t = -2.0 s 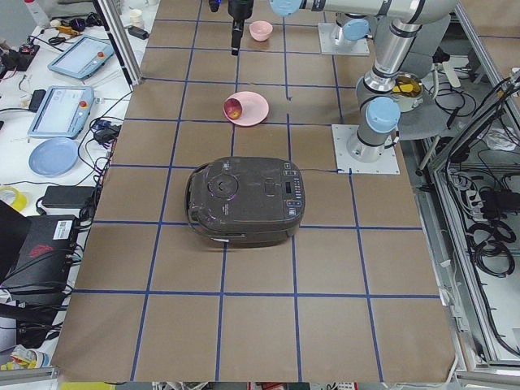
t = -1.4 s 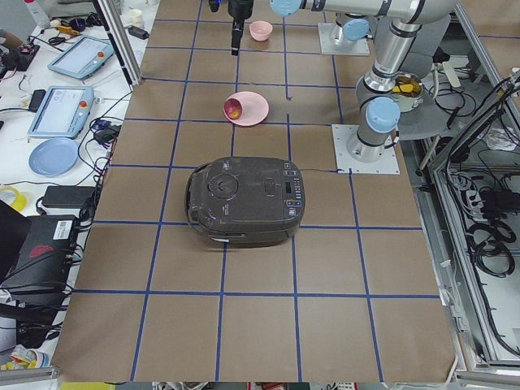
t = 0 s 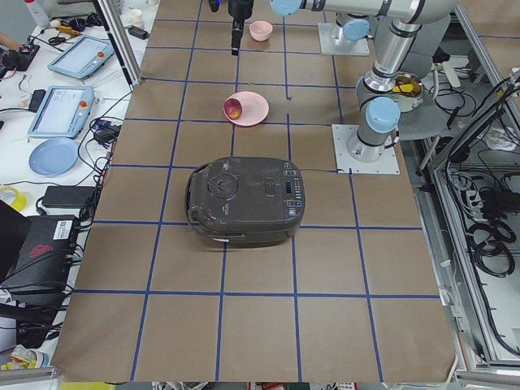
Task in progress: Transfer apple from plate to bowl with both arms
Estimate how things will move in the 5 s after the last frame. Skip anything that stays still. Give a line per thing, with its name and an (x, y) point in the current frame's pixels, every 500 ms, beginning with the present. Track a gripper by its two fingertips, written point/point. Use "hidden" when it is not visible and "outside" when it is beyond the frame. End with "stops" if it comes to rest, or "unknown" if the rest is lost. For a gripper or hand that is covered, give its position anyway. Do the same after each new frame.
left gripper: (235, 55)/(236, 50) (235, 55)/(236, 50) (235, 55)/(236, 50) (235, 55)/(235, 50) (234, 56)/(235, 50) (233, 57)/(234, 51) (232, 68)/(233, 62) (230, 84)/(231, 77) (228, 100)/(230, 93) (230, 109)/(231, 102) (235, 113)/(234, 105)

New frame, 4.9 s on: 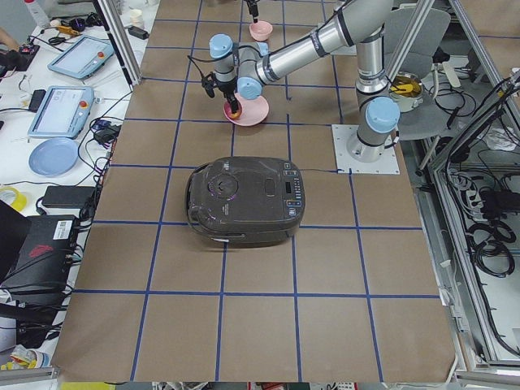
red apple: (233, 109) (232, 107) (231, 105) (230, 101) (229, 95) (232, 84) (237, 72) (241, 59) (246, 48) (249, 49) (251, 53)
small pink bowl: (261, 31) (260, 31) (260, 32) hidden hidden hidden hidden (253, 60) stops
left gripper: (235, 113)/(234, 105) (234, 112)/(233, 104) (233, 111)/(232, 103) (232, 107)/(231, 98) (230, 100)/(229, 92) (233, 89)/(233, 81) (237, 77)/(237, 69) (241, 64)/(242, 56) (247, 53)/(247, 45) (250, 55)/(250, 47) (252, 57)/(252, 50)
right gripper: (256, 23)/(255, 18) (257, 25)/(256, 21) (257, 28)/(257, 24) (254, 34)/(254, 31) (250, 42)/(250, 39) (249, 46)/(249, 43) (249, 50)/(249, 46) (249, 53)/(249, 49) (249, 38)/(249, 34) outside outside

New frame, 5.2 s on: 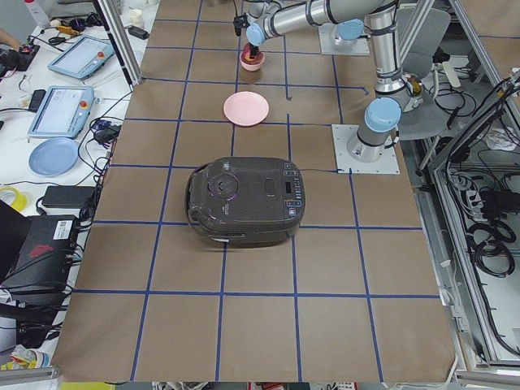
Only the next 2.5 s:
left gripper: (253, 58)/(253, 51) (251, 60)/(252, 52) (245, 60)/(247, 52) (240, 58)/(242, 51) (240, 55)/(241, 49) (239, 53)/(240, 47)

